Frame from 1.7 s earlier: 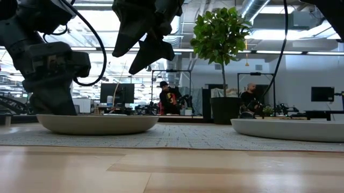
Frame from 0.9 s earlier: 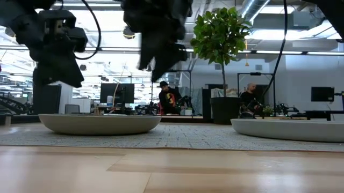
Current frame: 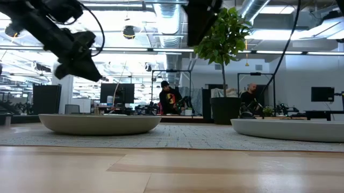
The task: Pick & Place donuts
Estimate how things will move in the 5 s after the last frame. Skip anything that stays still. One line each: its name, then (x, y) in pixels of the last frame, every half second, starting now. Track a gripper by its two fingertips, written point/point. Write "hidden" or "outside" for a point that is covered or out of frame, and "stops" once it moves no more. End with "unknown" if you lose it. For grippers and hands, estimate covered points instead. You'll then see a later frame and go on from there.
robot's left gripper: (100, 80)/(101, 79) (116, 89)/(118, 87) (126, 101)/(128, 100) (109, 102)/(112, 102) (109, 101)/(113, 102) (108, 104)/(116, 104) (110, 103)/(118, 103) (112, 103)/(120, 103) (108, 116)/(117, 117) (108, 120)/(116, 120) (113, 117)/(116, 117)
robot's right gripper: (190, 48)/(195, 46) (230, 52)/(235, 53) (267, 60)/(273, 64) (281, 69)/(287, 74) (281, 67)/(287, 73) (282, 63)/(288, 69) (290, 40)/(291, 51) (280, 44)/(279, 56) (273, 43)/(272, 56) (270, 46)/(270, 59) (270, 46)/(270, 59)

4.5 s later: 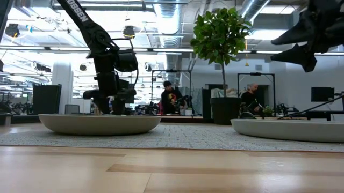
light blue donut with dark drizzle: (116, 120) (116, 120) (116, 120) (116, 120) (116, 120) (121, 116) (146, 93) (172, 71) (195, 45) (202, 39) (210, 52)
robot's left gripper: (108, 120)/(116, 120) (113, 117)/(116, 117) (111, 117)/(115, 118) (112, 113)/(118, 115) (110, 117)/(116, 119) (114, 119)/(117, 119) (123, 117)/(125, 117) (161, 92)/(162, 90) (192, 50)/(193, 48) (197, 42)/(198, 39) (206, 62)/(208, 60)
robot's right gripper: (270, 46)/(270, 59) (270, 46)/(270, 59) (270, 46)/(270, 59) (270, 46)/(270, 59) (270, 46)/(270, 59) (270, 46)/(270, 59) (270, 46)/(270, 59) (270, 47)/(270, 60) (267, 41)/(269, 58) (256, 32)/(258, 52) (237, 33)/(239, 58)

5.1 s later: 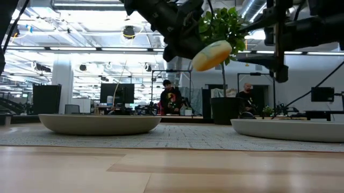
light blue donut with dark drizzle: (212, 56) (210, 62) (208, 64) (214, 66) (244, 80) (273, 93) (304, 105) (319, 110) (315, 105) (315, 107) (318, 110)
white flat plate: (304, 130) (304, 130) (304, 130) (304, 130) (307, 130) (310, 130) (313, 130) stops
robot's left gripper: (207, 61)/(209, 59) (207, 67)/(209, 66) (205, 70)/(207, 68) (206, 69)/(209, 65) (191, 59)/(196, 52) (187, 63)/(192, 57) stops
robot's right gripper: (235, 35)/(237, 60) (216, 35)/(218, 61) (212, 48)/(215, 66) (215, 57)/(216, 63) (248, 72)/(250, 78) (295, 103)/(297, 107) (304, 93)/(305, 97) (329, 104)/(331, 107) (326, 100)/(327, 103) (320, 98)/(321, 101) (325, 102)/(326, 105)

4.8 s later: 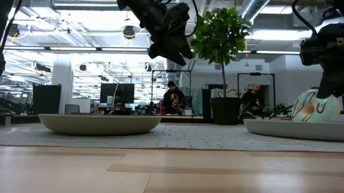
light blue donut with dark drizzle: (316, 109) (321, 111) (334, 117) stops
robot's left gripper: (186, 64)/(191, 59) (186, 64)/(191, 59) (190, 60)/(196, 55) (191, 60)/(196, 54) (169, 75)/(174, 72) (171, 74)/(175, 71) stops
robot's right gripper: (320, 101)/(321, 104) (338, 105)/(340, 110) outside outside outside outside outside outside outside outside outside

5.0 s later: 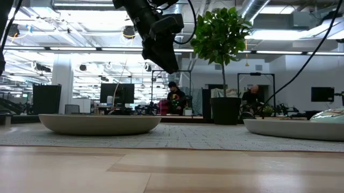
bright pink frosted donut: hidden (292, 83) (284, 90) (279, 100) (284, 115) (284, 118) (281, 122) stops
robot's left gripper: (173, 73)/(176, 71) (170, 74)/(173, 72) (170, 74)/(173, 72) (171, 74)/(174, 71) (171, 74)/(174, 71) (171, 74)/(174, 71) (171, 74)/(174, 71) (162, 78)/(165, 76) (170, 74)/(173, 69) (162, 42)/(165, 34) (100, 31)/(104, 23)
robot's right gripper: outside (293, 88)/(296, 89) (273, 96)/(275, 96) (277, 102)/(278, 102) (284, 117)/(285, 116) (284, 117)/(285, 116) (278, 111)/(281, 109) (273, 66)/(274, 68) (257, 45)/(258, 51) (250, 29)/(249, 36) (260, 16)/(257, 25)

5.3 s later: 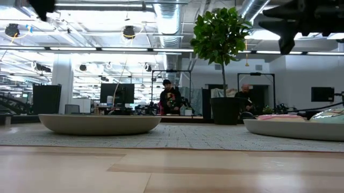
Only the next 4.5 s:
pale pink frosted donut: hidden hidden hidden hidden hidden hidden (133, 22) (165, 26) (218, 33) (228, 48)
robot's left gripper: (45, 22)/(51, 15) outside outside outside outside outside (88, 51)/(88, 47) (183, 30)/(184, 27) (223, 40)/(226, 38) (224, 55)/(227, 55)
robot's right gripper: (261, 15)/(258, 23) (261, 18)/(257, 26) (261, 18)/(257, 27) (261, 18)/(257, 27) (261, 18)/(257, 27) (261, 17)/(258, 26) (259, 15)/(255, 24) (253, 9)/(249, 20) (253, 7)/(247, 30) (242, 28)/(240, 49)

